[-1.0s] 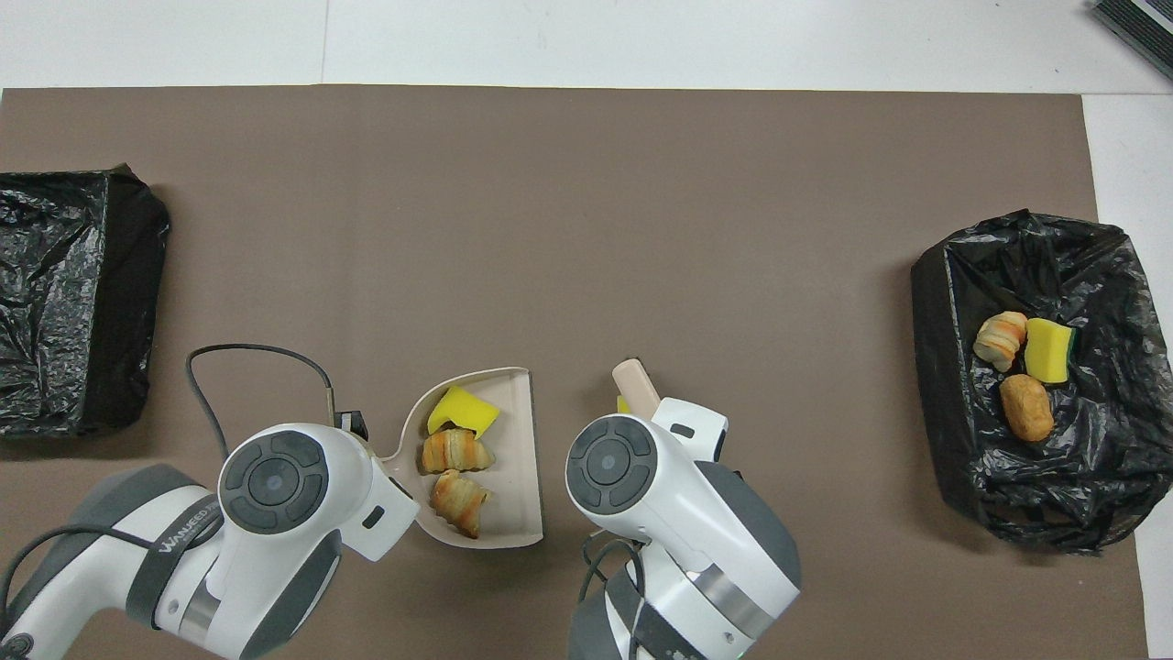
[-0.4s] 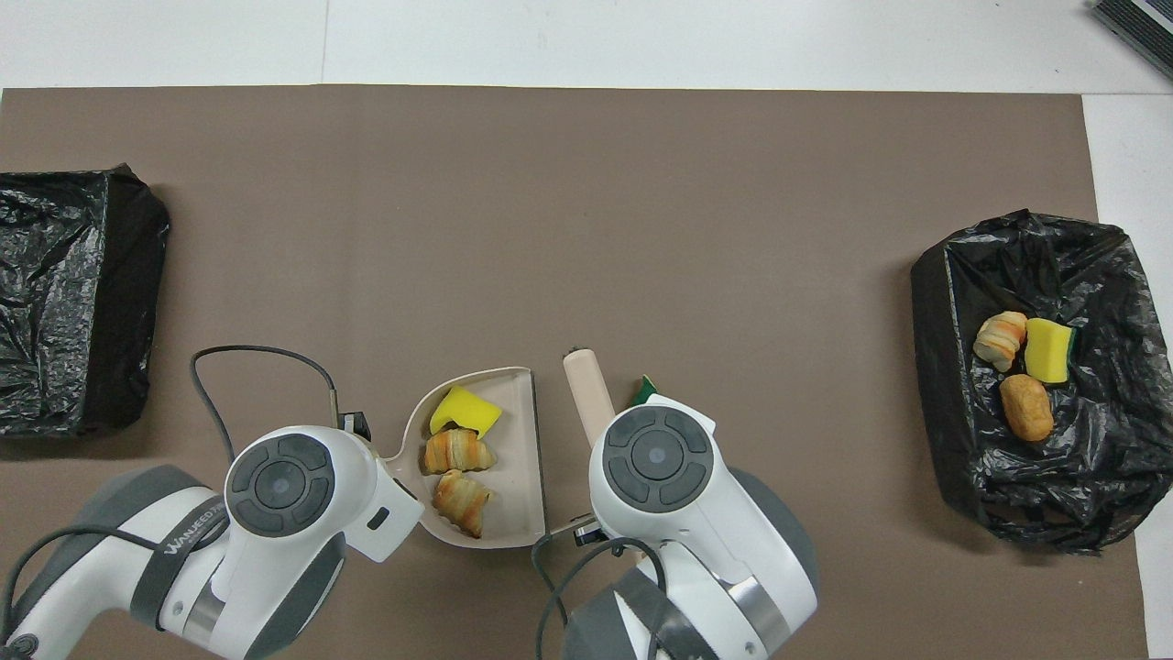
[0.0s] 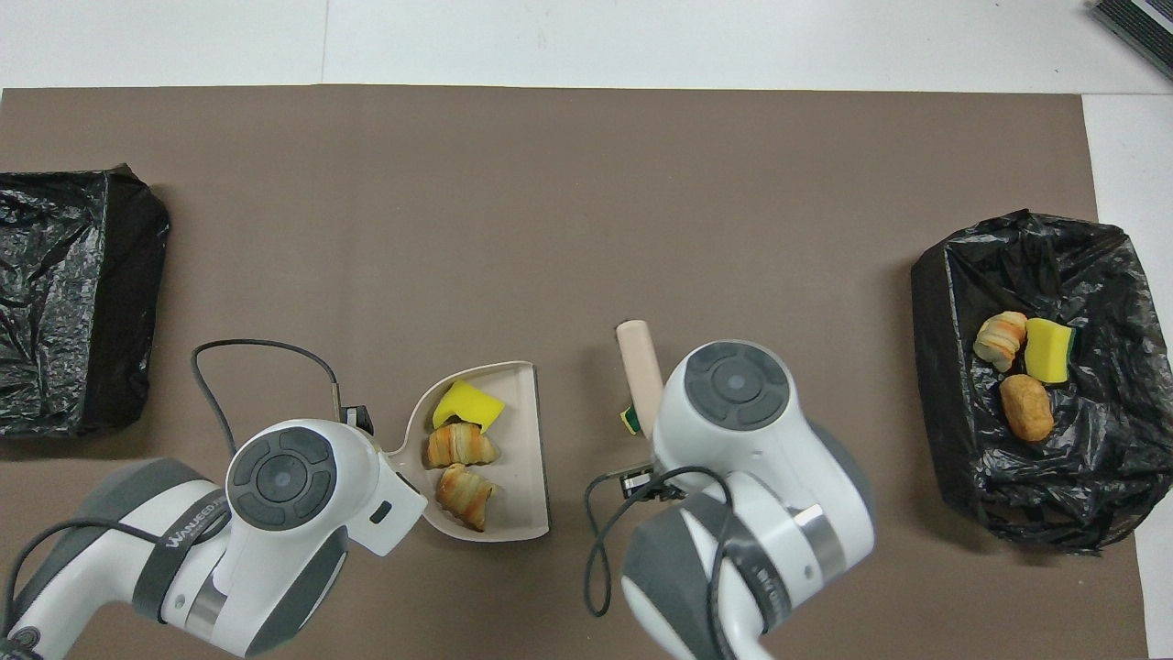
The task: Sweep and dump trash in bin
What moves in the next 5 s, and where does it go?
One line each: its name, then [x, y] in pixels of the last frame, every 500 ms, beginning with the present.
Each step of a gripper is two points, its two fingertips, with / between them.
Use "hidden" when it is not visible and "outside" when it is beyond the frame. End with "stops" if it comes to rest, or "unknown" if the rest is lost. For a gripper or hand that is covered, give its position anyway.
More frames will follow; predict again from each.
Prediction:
beige dustpan: [469, 455] [478, 444] [478, 444] [448, 442] [328, 368] [187, 291] [45, 247] [5, 292] hidden [18, 293] [224, 275]
beige hand brush: [656, 431] [692, 456] [593, 495] [576, 492] [574, 528] [567, 562] [552, 576] stops
yellow and green sponge: [467, 403] [475, 393] [473, 392] [451, 389] [331, 315] [181, 239] [26, 193] hidden [37, 257] [37, 257] hidden
yellow and green sponge: [642, 407] [642, 407] [528, 442] [495, 444] [383, 372] [243, 297] [88, 257] [25, 298] [62, 315] stops
striped croissant: [460, 444] [469, 433] [469, 433] [440, 431] [322, 360] [176, 289] [27, 247] hidden [17, 297] [17, 297] hidden
striped croissant: [466, 495] [475, 484] [475, 484] [439, 482] [327, 416] [192, 347] [50, 306] hidden [9, 365] stops
robot's left gripper: [368, 475]/[366, 450] [379, 462]/[376, 438] [378, 463]/[376, 438] [346, 449]/[347, 424] [250, 378]/[252, 351] [46, 323]/[40, 293] outside outside outside outside [81, 315]/[70, 288]
robot's right gripper: [680, 488]/[660, 492] [724, 506]/[705, 510] [613, 557]/[594, 561] [586, 560]/[567, 561] [622, 566]/[602, 569] [573, 656]/[552, 658] [561, 658]/[541, 658] [580, 650]/[538, 655] [666, 545]/[582, 549] [824, 383]/[750, 404] [964, 326]/[895, 348]

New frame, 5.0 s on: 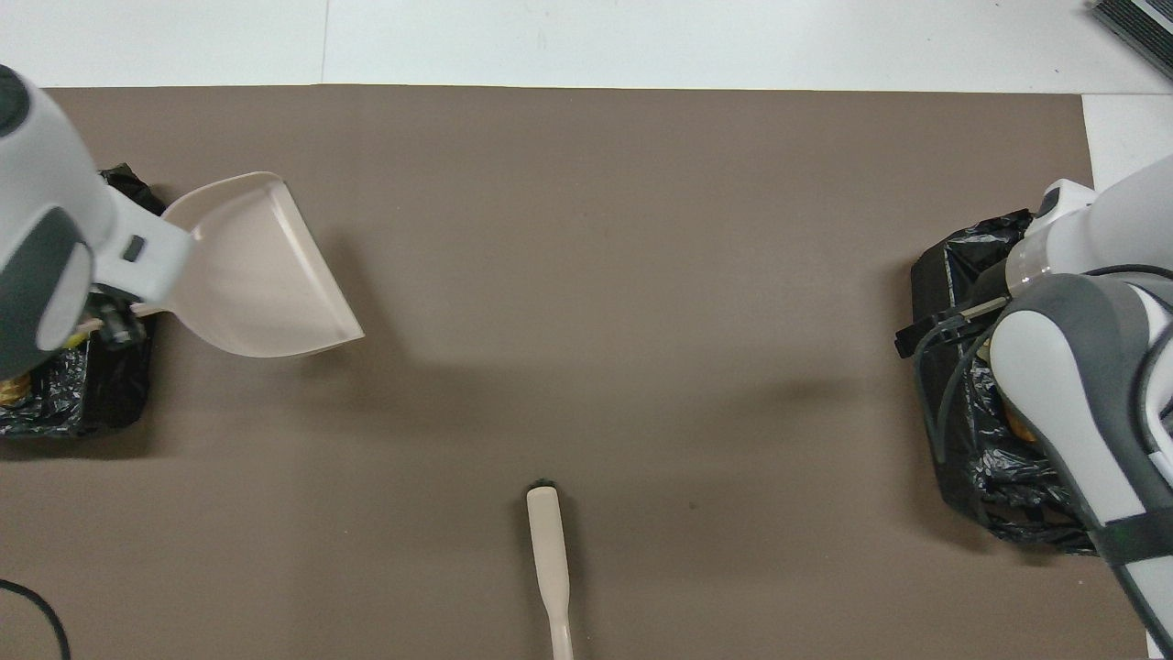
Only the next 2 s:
beige dustpan: [246, 273] [446, 304] [536, 326] [567, 341] [581, 345]
robot's left gripper: [118, 321]/[105, 295] [403, 375]/[378, 366] [536, 400]/[511, 398] [563, 410]/[535, 407] [517, 369]/[445, 365]
robot's right gripper: [972, 325]/[903, 346] [1076, 294]/[994, 315] [1148, 328]/[1048, 336] [1167, 329]/[1063, 335] [1143, 329]/[1042, 334]

